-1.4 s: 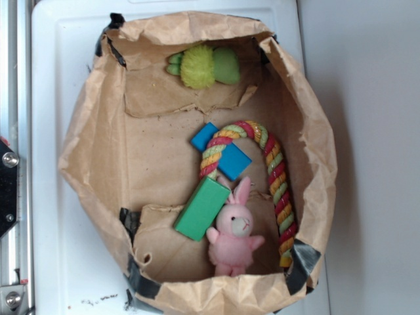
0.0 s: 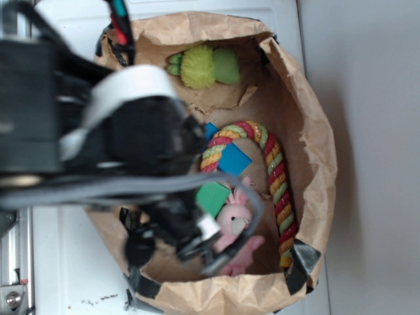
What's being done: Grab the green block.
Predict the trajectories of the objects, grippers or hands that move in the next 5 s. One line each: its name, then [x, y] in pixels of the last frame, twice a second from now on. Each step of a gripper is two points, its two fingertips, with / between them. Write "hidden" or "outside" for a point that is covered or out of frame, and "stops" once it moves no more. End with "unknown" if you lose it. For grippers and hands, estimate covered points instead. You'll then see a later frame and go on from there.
pink plush bunny: [234, 236] [234, 236] [234, 236] [234, 236] [237, 236] [241, 235] [245, 235] [252, 232] stops
black robot gripper: [189, 141]/[176, 207] [199, 141]/[186, 202] [208, 140]/[196, 197] [218, 140]/[207, 193] [210, 155]/[214, 200] [197, 173]/[220, 210] [185, 191]/[226, 220] [185, 200]/[235, 225] [178, 196]/[232, 224] [181, 199]/[232, 224] [184, 201]/[229, 223]

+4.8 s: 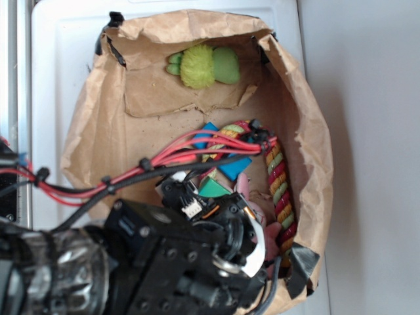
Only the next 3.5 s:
green block: [203, 208] [204, 209] [204, 210] [207, 211] [212, 212] [217, 213] [213, 205] [207, 196]
pink plush bunny: [255, 232] [256, 232] [256, 232] [258, 231] [262, 231] [265, 231] [264, 231] [262, 230]
black robot gripper: [182, 200]/[232, 224] [187, 202]/[225, 223] [188, 203]/[220, 222] [191, 204]/[222, 222] [196, 204]/[227, 222] [201, 206]/[232, 224] [196, 198]/[228, 216] [190, 188]/[223, 208]

